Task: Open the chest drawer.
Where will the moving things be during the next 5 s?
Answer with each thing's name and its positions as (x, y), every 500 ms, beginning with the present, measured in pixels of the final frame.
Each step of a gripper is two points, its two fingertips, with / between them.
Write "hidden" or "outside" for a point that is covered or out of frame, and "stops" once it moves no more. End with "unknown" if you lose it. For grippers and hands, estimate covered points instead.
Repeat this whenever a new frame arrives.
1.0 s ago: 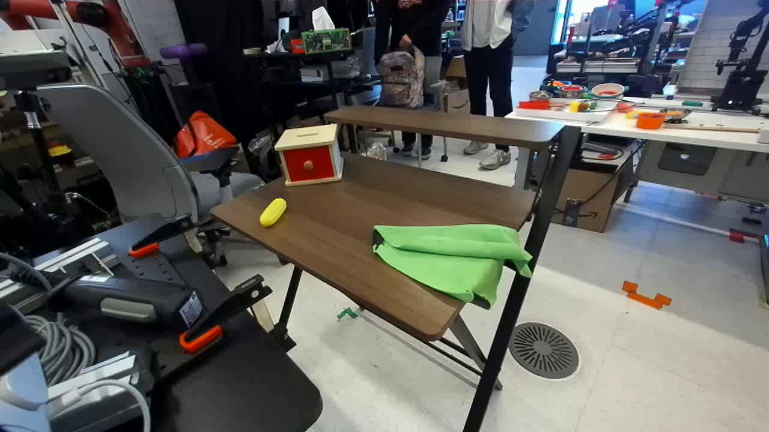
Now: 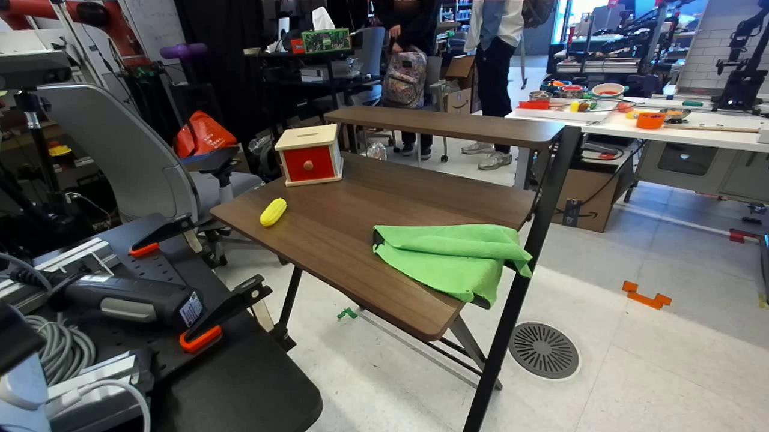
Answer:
gripper: outside outside/(212, 15) (280, 65)/(251, 72) (288, 123)/(254, 125) (297, 130)/(266, 135) (306, 151)/(272, 155) (321, 164)/(287, 168) (325, 168)/(293, 171) (324, 167)/(292, 170) (316, 174)/(301, 176) (316, 175)/(306, 176)

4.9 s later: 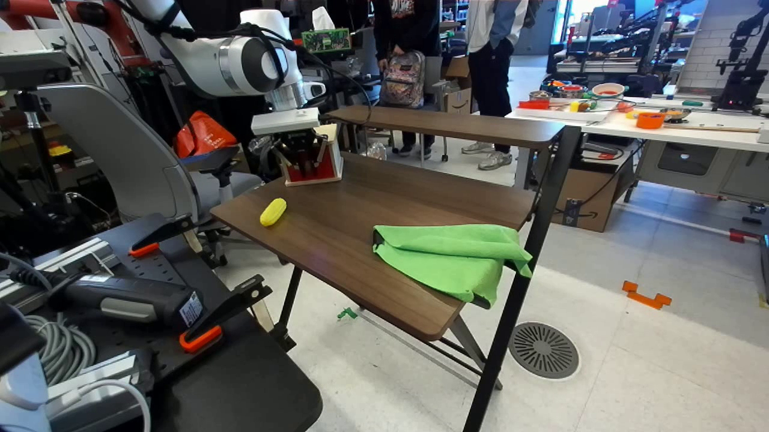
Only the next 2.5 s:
gripper: (316, 175)/(306, 176) (315, 176)/(306, 178) (313, 183)/(303, 184) (311, 188)/(300, 189) (318, 188)/(286, 190) (312, 156)/(274, 160)

